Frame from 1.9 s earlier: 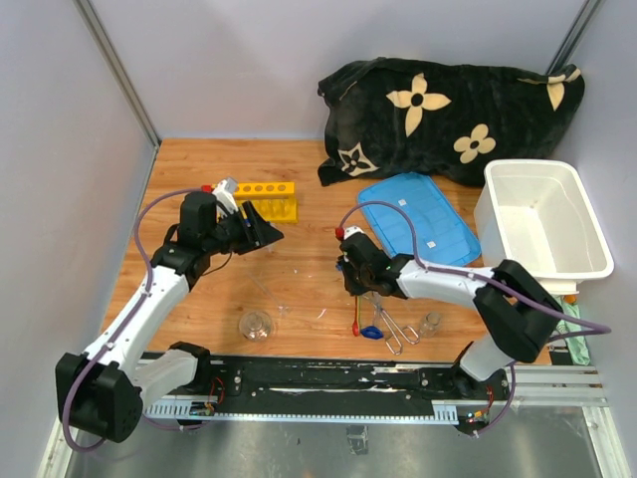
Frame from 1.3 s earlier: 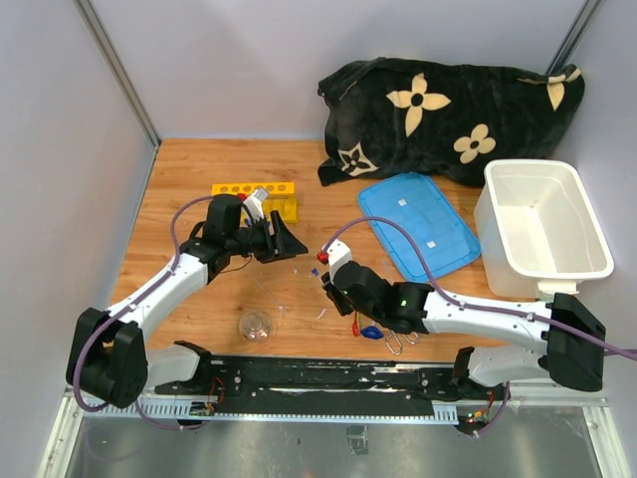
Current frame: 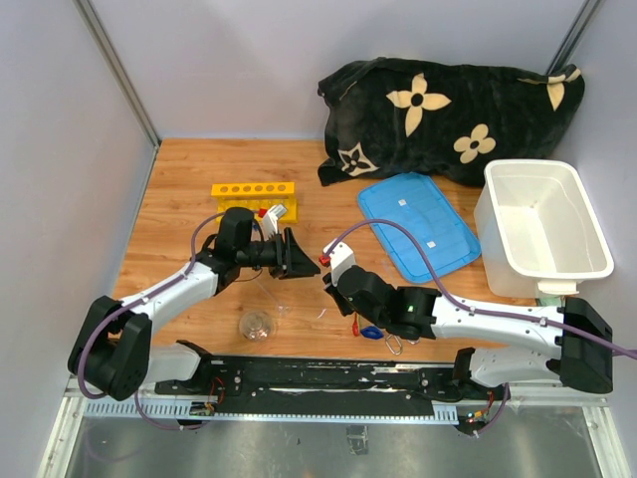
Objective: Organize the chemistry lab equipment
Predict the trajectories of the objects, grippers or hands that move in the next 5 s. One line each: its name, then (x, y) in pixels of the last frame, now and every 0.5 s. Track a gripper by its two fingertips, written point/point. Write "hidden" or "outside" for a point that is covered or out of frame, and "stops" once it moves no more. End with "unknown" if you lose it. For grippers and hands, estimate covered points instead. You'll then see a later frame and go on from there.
robot's left gripper: (314, 274)/(320, 270) (317, 275)/(323, 271) (319, 273)/(323, 270) (320, 269)/(324, 267) (321, 268)/(323, 267) (316, 263)/(318, 263) (285, 230)/(288, 230) (221, 221)/(225, 220) (222, 224)/(225, 223) (230, 222)/(233, 221) (231, 217)/(234, 215)
robot's right gripper: (329, 288)/(332, 286) (329, 288)/(332, 286) (329, 288)/(332, 285) (329, 288)/(332, 286) (330, 288)/(332, 286) (329, 289)/(336, 283) (331, 292)/(338, 286) (330, 295)/(337, 289) (330, 297)/(337, 291) (335, 286)/(341, 282) (340, 282)/(346, 278)

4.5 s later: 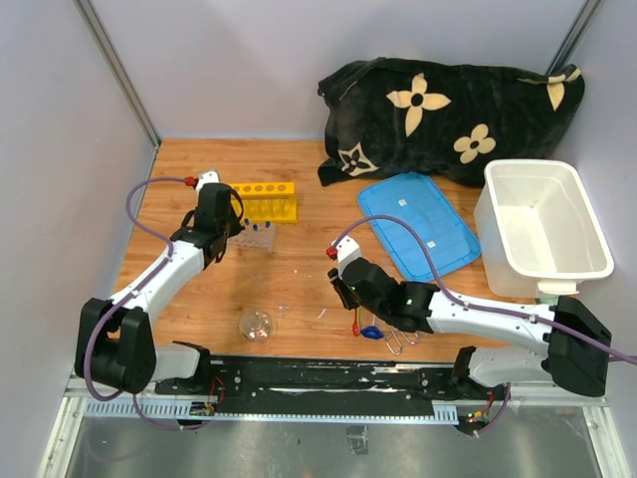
robot's left gripper: (230, 221)/(233, 220) (231, 216)/(234, 215) (233, 218)/(236, 216) (235, 219)/(238, 218) (231, 219)/(242, 215) (223, 214)/(248, 204) (217, 175)/(243, 164) (252, 159)/(270, 151) (303, 170)/(319, 165) (306, 172)/(325, 168) (300, 194)/(319, 192)
robot's right gripper: (335, 286)/(342, 281) (340, 282)/(347, 278) (343, 281)/(349, 277) (345, 279)/(351, 275) (347, 280)/(353, 276) (348, 278)/(354, 274) (351, 265)/(357, 261) (359, 223)/(360, 223) (368, 210)/(368, 210) (386, 229)/(387, 229) (387, 236)/(389, 236)

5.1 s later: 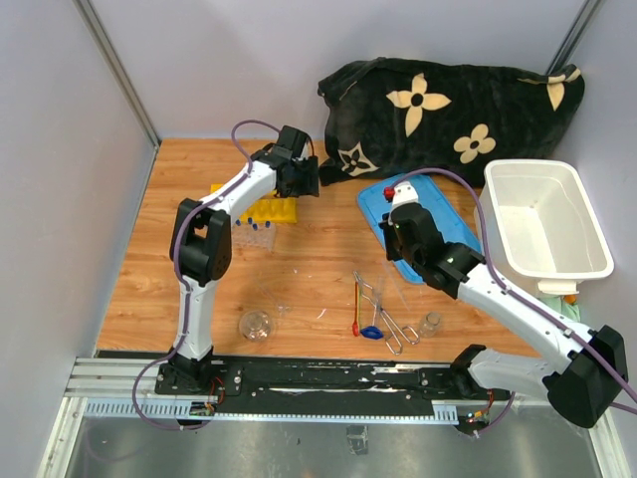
yellow test tube rack: (254, 202) (241, 202) (228, 203) (214, 204) (203, 205) (201, 205) (199, 205) (197, 205) (188, 205) stops
robot's left gripper: (298, 196)/(317, 194) (286, 199)/(305, 197) (266, 203)/(284, 199) (252, 206)/(270, 202) (236, 208)/(254, 204) (242, 199)/(259, 193) (258, 186)/(275, 180) (241, 193)/(259, 188) (233, 197)/(251, 193) (303, 188)/(327, 186) (309, 214)/(319, 214)
robot's right gripper: (387, 237)/(389, 236) (390, 237)/(391, 237) (388, 239)/(390, 239) (387, 239)/(389, 239) (386, 241)/(388, 240) (384, 242)/(386, 242) (386, 243)/(387, 242) (388, 243)/(389, 243) (388, 244)/(390, 244) (387, 245)/(389, 244) (392, 249)/(394, 249)

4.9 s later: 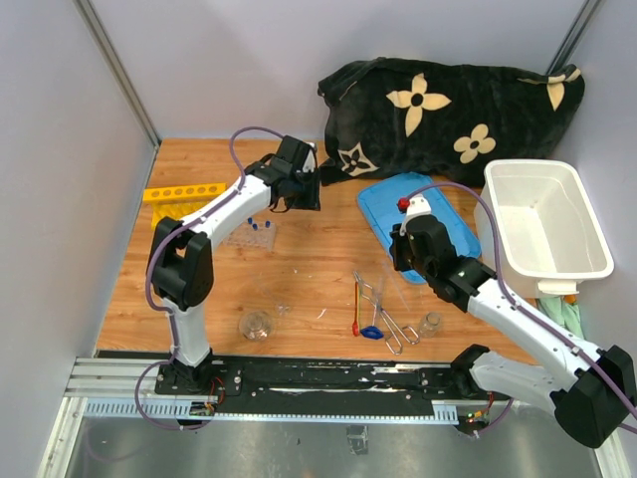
blue-capped test tube: (237, 230) hidden hidden (236, 230) (234, 229) (222, 230) (215, 230) hidden hidden hidden hidden
clear rack with blue-capped tubes: (249, 235) (249, 235) (249, 235) (249, 235) (247, 235) (236, 236) (229, 237) (229, 237) (228, 237) (220, 236) (206, 235)
robot's left gripper: (309, 208)/(320, 208) (299, 237)/(301, 237) (290, 242)/(290, 242) (284, 222)/(284, 222) (273, 221)/(273, 221) (261, 224)/(261, 224) (260, 219)/(260, 219) (266, 225)/(266, 225) (261, 233)/(261, 233) (245, 227)/(245, 227) (231, 228)/(231, 228)
robot's right gripper: (392, 248)/(394, 247) (393, 252)/(395, 252) (394, 254)/(396, 254) (394, 255)/(395, 255) (393, 255)/(395, 255) (393, 256)/(395, 255) (391, 257)/(393, 256) (390, 257)/(392, 256) (392, 259)/(394, 259) stops

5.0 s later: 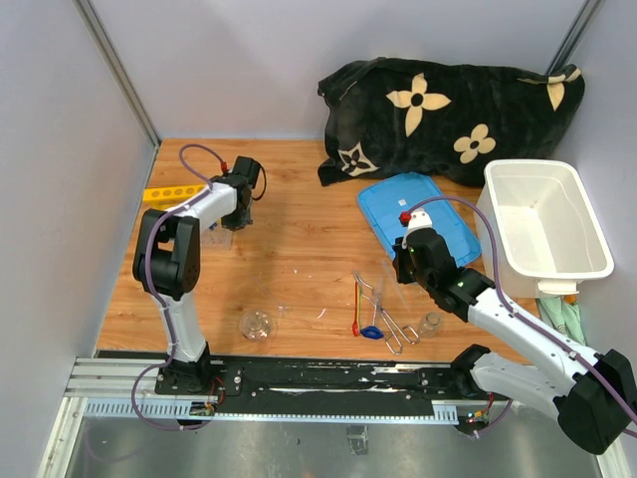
clear rack with blue-capped tubes: (206, 235) (192, 235) stops
white plastic bin: (542, 227) (542, 227) (542, 227) (542, 227) (542, 227) (542, 227) (541, 228) (537, 231) (549, 206) (507, 164) (408, 149)
robot's left gripper: (231, 228)/(231, 228) (216, 229)/(216, 229) (235, 203)/(247, 200) (291, 228)/(310, 219) (305, 242)/(307, 235) (300, 216)/(310, 215) (299, 231)/(310, 230) (300, 232)/(310, 231) (300, 232)/(310, 231) (279, 225)/(292, 224) (223, 197)/(244, 194)
robot's right gripper: (395, 261)/(397, 261) (395, 262)/(397, 261) (395, 263)/(397, 262) (418, 197)/(446, 193) (475, 185)/(506, 189) (489, 202)/(516, 208) (491, 210)/(507, 213) (495, 210)/(497, 210) (522, 193)/(524, 193) (459, 149)/(462, 148) (359, 164)/(361, 163)

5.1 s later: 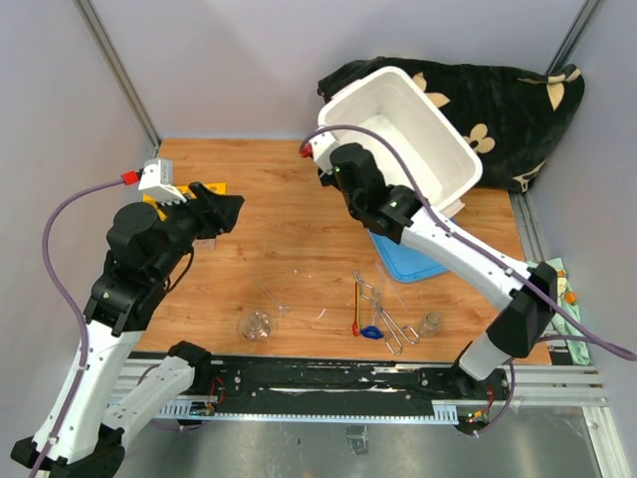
white plastic bin: (398, 147) (311, 196) (311, 202) (311, 209) (312, 217) (312, 218) (307, 217) stops
robot's left gripper: (221, 199)/(242, 195) (203, 201)/(225, 195) (200, 206)/(222, 200) (205, 206)/(227, 201) (207, 206)/(230, 201) (223, 192)/(252, 185) (214, 179)/(243, 171) (232, 183)/(257, 177) (236, 194)/(259, 188) (234, 209)/(254, 203) (233, 217)/(246, 212)
robot's right gripper: (353, 167)/(354, 165) (292, 204)/(293, 203) (287, 229)/(288, 228) (289, 252)/(290, 250) (291, 253)/(296, 242) (329, 214)/(342, 204) (371, 218)/(389, 212) (365, 217)/(384, 211) (362, 220)/(380, 214) (360, 224)/(378, 219) (359, 225)/(376, 219)

